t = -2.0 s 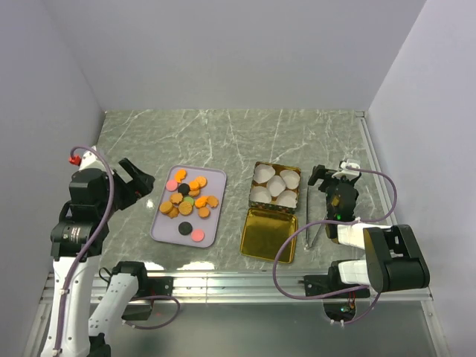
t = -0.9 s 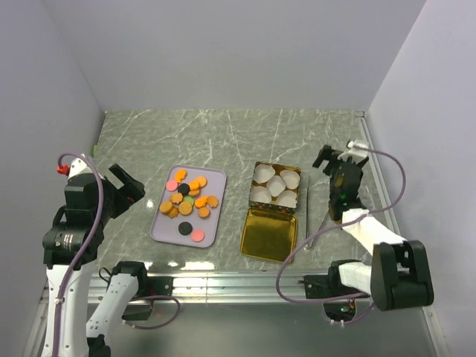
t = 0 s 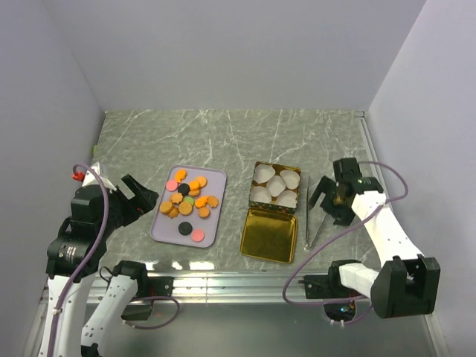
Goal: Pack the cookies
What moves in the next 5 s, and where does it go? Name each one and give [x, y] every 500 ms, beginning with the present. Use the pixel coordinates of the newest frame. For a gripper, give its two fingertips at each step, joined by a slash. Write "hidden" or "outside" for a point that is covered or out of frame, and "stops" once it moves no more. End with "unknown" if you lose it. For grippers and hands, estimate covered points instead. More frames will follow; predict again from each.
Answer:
metal tongs: [317, 213] [317, 213] [317, 213] [321, 201] [326, 179] [306, 167] [253, 167] [218, 181] [213, 186] [206, 190] [204, 191]
robot's left gripper: [133, 208]/[156, 194] [132, 214]/[155, 201] [131, 217]/[154, 203] [132, 218]/[154, 204] [134, 215]/[156, 201] [137, 212]/[158, 198] [141, 213]/[162, 199] [155, 199]/[170, 181] [130, 223]/[149, 205] [123, 231]/[144, 215] [123, 231]/[145, 216]
robot's right gripper: [311, 208]/[333, 222] [303, 217]/[325, 229] [303, 218]/[324, 231] [311, 223]/[322, 228] [319, 189]/[327, 194] [314, 173]/[323, 177] [249, 178]/[261, 178] [208, 191]/[220, 189] [215, 196]/[228, 193] [207, 199]/[218, 196] [203, 200]/[212, 197]

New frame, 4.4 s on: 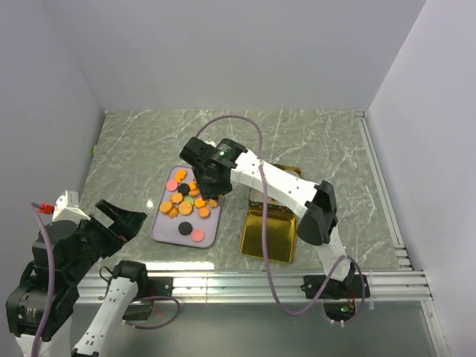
metal tongs: [207, 190] [204, 191] [202, 192] [202, 186] [218, 176] [261, 175] [274, 176] [271, 178] [271, 178] [274, 170] [272, 154]
orange fish-shaped cookie: [194, 184] [192, 183] [190, 182] [190, 176] [205, 166] [249, 161] [264, 163] [262, 166] [264, 170] [267, 173] [269, 173]
robot's left gripper: [123, 231]/[144, 214] [123, 231]/[145, 216] [122, 231]/[145, 216] [121, 230]/[144, 216] [123, 232]/[146, 217] [129, 230]/[151, 216] [132, 230]/[153, 215] [130, 230]/[152, 215] [132, 228]/[152, 213] [133, 226]/[153, 211] [131, 224]/[152, 208]
robot's right gripper: [209, 199]/[220, 195] [203, 200]/[213, 196] [203, 202]/[210, 200] [204, 195]/[210, 193] [219, 182]/[225, 181] [277, 179]/[283, 179] [277, 179]/[283, 179] [273, 182]/[278, 181] [272, 184]/[278, 184] [274, 178]/[286, 178] [271, 163]/[283, 163]

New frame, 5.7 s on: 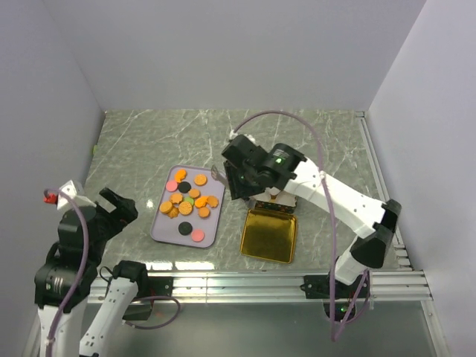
metal tongs: [233, 187] [219, 203] [216, 206] [215, 205] [214, 201] [215, 207] [212, 204] [215, 198] [238, 182] [222, 195] [219, 200]
robot's left gripper: [106, 219]/[131, 201] [89, 227]/[114, 211] [89, 227]/[114, 212] [91, 227]/[116, 212] [90, 227]/[116, 213] [90, 226]/[115, 212] [90, 226]/[116, 213] [92, 226]/[117, 214] stops
robot's right gripper: [233, 196]/[245, 193] [219, 215]/[232, 210] [220, 218]/[233, 212] [220, 216]/[231, 210] [216, 211]/[228, 205] [220, 216]/[228, 211] [221, 217]/[227, 214] [216, 206]/[222, 203] [246, 183]/[253, 182] [221, 204]/[234, 200] [219, 210]/[231, 205]

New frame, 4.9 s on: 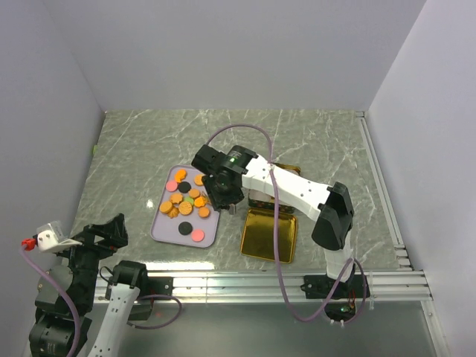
metal tongs: [219, 199] [219, 202] [218, 197] [214, 190] [210, 191] [208, 193] [208, 193] [225, 181] [279, 180] [289, 183] [292, 180]
orange swirl cookie: [213, 199] [211, 198] [207, 193] [203, 189] [202, 188] hidden hidden hidden hidden hidden hidden
robot's right gripper: [219, 210]/[231, 205] [221, 212]/[229, 208] [218, 204]/[225, 201] [228, 197]/[234, 195] [210, 198]/[223, 194] [209, 203]/[220, 199] [210, 202]/[218, 199] [221, 184]/[229, 182] [276, 185]/[284, 184] [288, 189]/[296, 189] [290, 186]/[300, 186]

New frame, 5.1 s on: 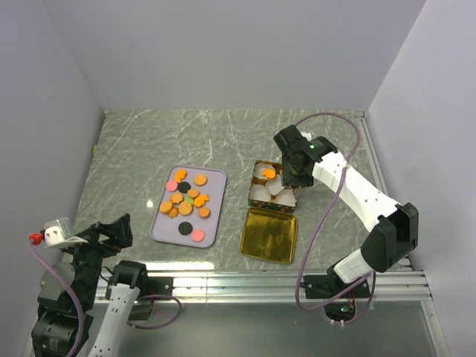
metal tongs: [293, 179] [291, 171] [256, 185] [212, 213] [209, 220] [211, 223] [216, 206] [272, 191] [277, 191] stops
robot's right gripper: [290, 185]/[302, 186] [288, 181]/[300, 181] [240, 193]/[253, 191] [214, 222]/[226, 218] [211, 231]/[222, 225] [213, 231]/[221, 227] [217, 216]/[225, 213] [275, 194]/[284, 194] [276, 196]/[284, 195] stops

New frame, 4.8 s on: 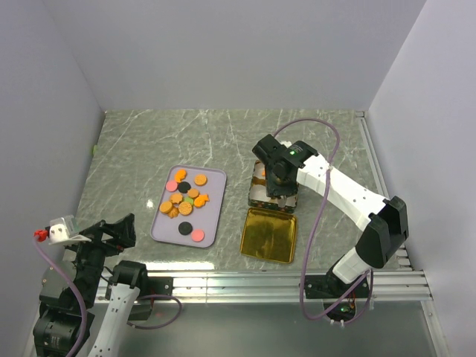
metal tongs: [277, 190] [274, 184] [251, 175] [204, 204] [194, 225] [189, 232] [187, 235] [188, 241] [188, 244] [188, 236] [192, 215]
black sandwich cookie: [185, 228] [185, 228] [185, 228] [185, 228] [185, 228] hidden hidden hidden hidden [174, 234] [174, 234]
robot's right gripper: [275, 196]/[286, 195] [274, 190]/[287, 190] [246, 182]/[260, 180] [206, 213]/[219, 208] [197, 233]/[210, 226] [193, 247]/[206, 238] [190, 244]/[202, 236] [190, 247]/[201, 239] [191, 249]/[199, 242] [190, 244]/[200, 237] [201, 219]/[212, 214]

